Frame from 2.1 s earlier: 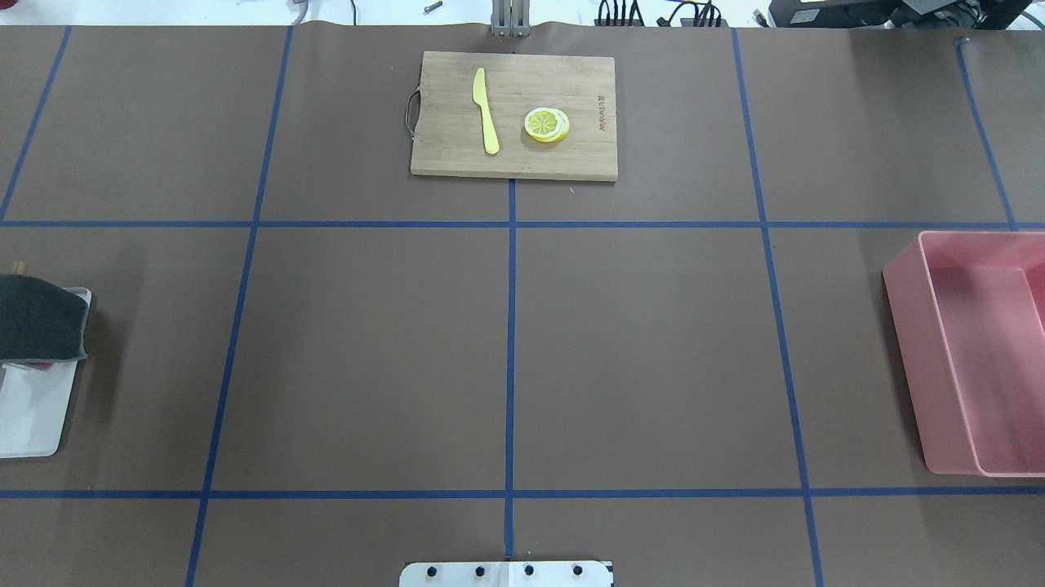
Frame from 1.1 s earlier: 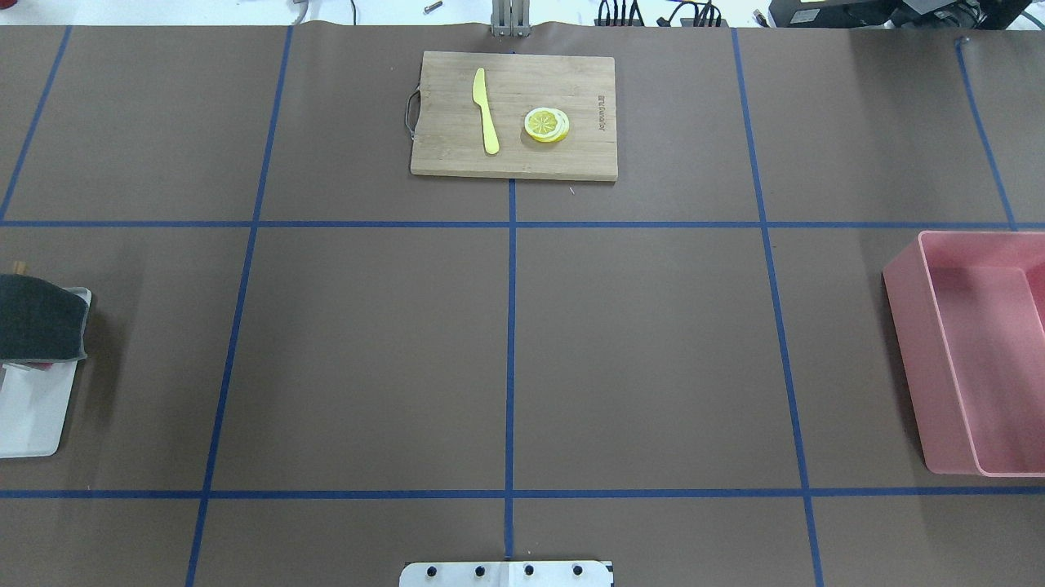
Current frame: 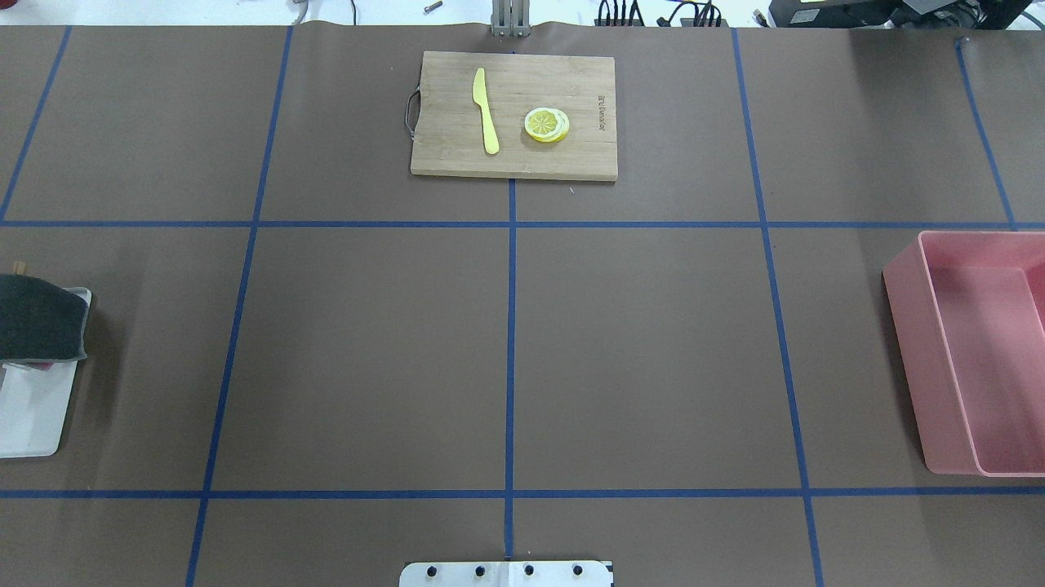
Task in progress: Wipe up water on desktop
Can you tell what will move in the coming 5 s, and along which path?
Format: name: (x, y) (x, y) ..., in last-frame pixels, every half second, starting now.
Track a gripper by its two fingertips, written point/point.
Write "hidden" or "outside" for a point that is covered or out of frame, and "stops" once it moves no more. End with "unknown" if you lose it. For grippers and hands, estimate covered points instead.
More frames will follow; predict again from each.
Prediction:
grey and pink cloth: (38, 320) (38, 320) (38, 320) (38, 320) (38, 320) (37, 320) (35, 320) (31, 322) (64, 277) (189, 233) (361, 246)
robot's left gripper: outside outside outside outside outside outside outside outside outside (160, 193)/(162, 191) (373, 226)/(375, 225)
robot's right gripper: outside outside outside outside (1034, 190)/outside (1030, 193)/outside (1029, 193)/outside (1022, 190)/outside (932, 178)/(987, 181) (731, 211)/(795, 214) (545, 300)/(614, 291)

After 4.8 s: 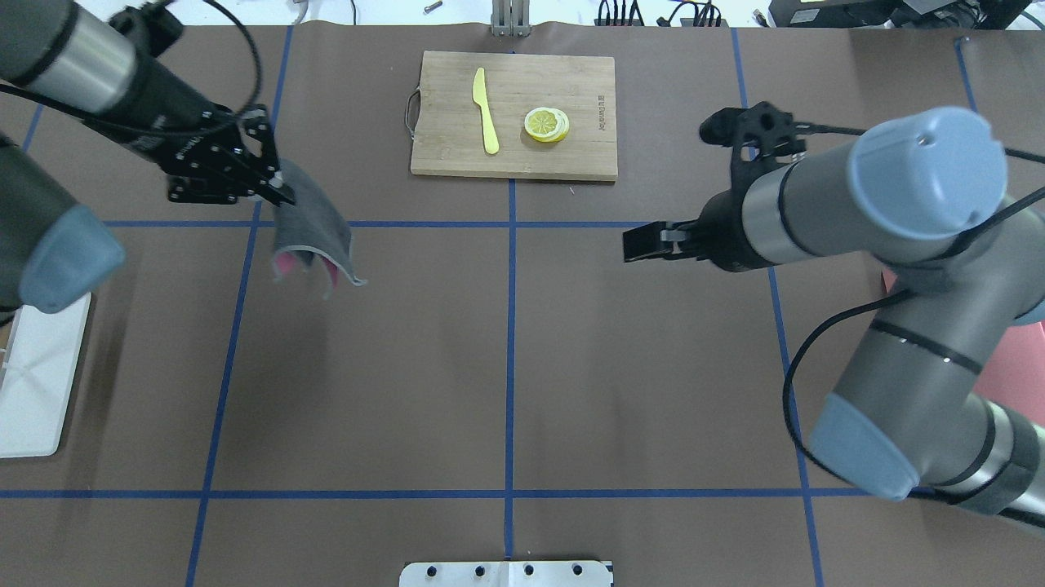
grey and pink cloth: (312, 232) (426, 267) (458, 294) (474, 306) (483, 320) (482, 331) (478, 331) (484, 345) (452, 369) (439, 369) (541, 367)
robot's left gripper: (311, 209)/(314, 207) (418, 244)/(421, 242) (448, 267)/(451, 265) (472, 282)/(474, 280) (483, 298)/(485, 296) (485, 304)/(487, 302) (480, 305)/(488, 298) (347, 234)/(399, 179) (167, 176)/(225, 125) (137, 171)/(195, 124) (125, 161)/(182, 116)
robot's right gripper: (609, 265)/(675, 262) (479, 351)/(547, 334) (460, 343)/(532, 321) (457, 357)/(525, 331) (460, 360)/(522, 336) (466, 356)/(494, 346) (473, 354)/(477, 352) (477, 370)/(482, 369) (441, 390)/(446, 391) (428, 366)/(433, 366) (512, 371)/(516, 371)

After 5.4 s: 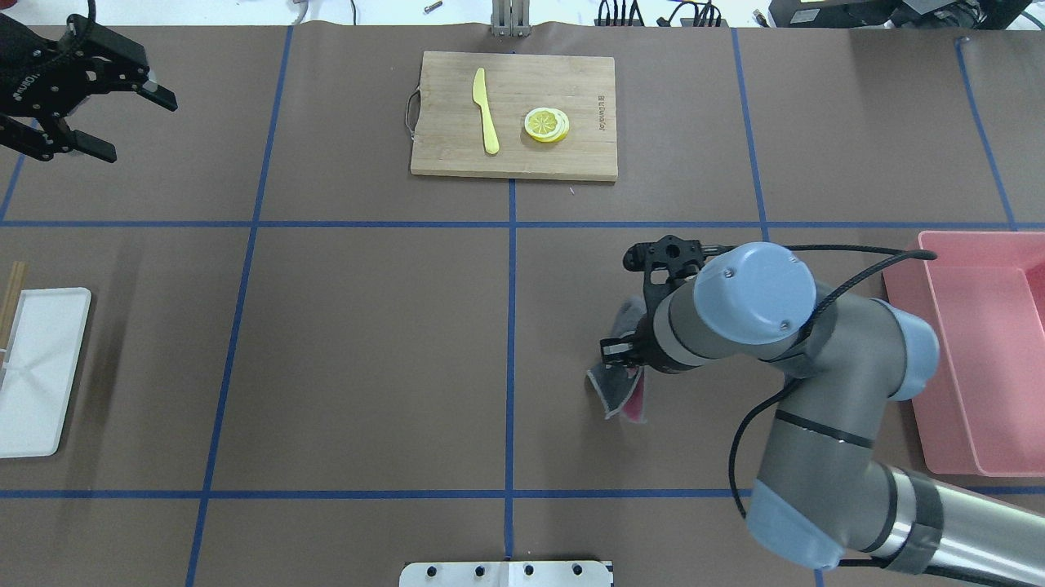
grey and pink cloth: (622, 365) (744, 358) (648, 358) (594, 356) (694, 348) (677, 348) (643, 349) (704, 332) (885, 280) hidden hidden
robot's left gripper: (116, 153)/(173, 107) (103, 142)/(159, 94) (89, 132)/(145, 85) (84, 129)/(141, 82) (81, 127)/(137, 80) (82, 128)/(139, 82) (82, 131)/(138, 86) (82, 130)/(138, 84) (77, 125)/(134, 80) (13, 115)/(71, 81) outside
robot's right gripper: (624, 365)/(628, 364) (761, 354)/(764, 353) (655, 345)/(659, 344) (594, 342)/(597, 342) (709, 340)/(713, 339) (584, 348)/(588, 348) (635, 340)/(639, 340) (724, 322)/(728, 322) (888, 281)/(892, 280) outside outside

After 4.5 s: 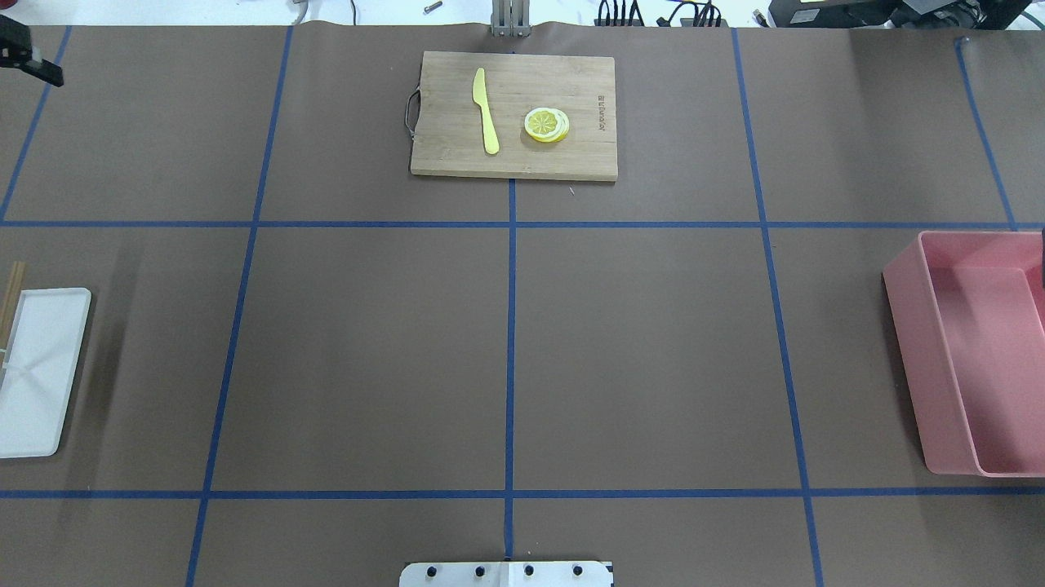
robot's left gripper: (0, 113)/(60, 82) outside outside outside outside outside outside outside outside outside outside

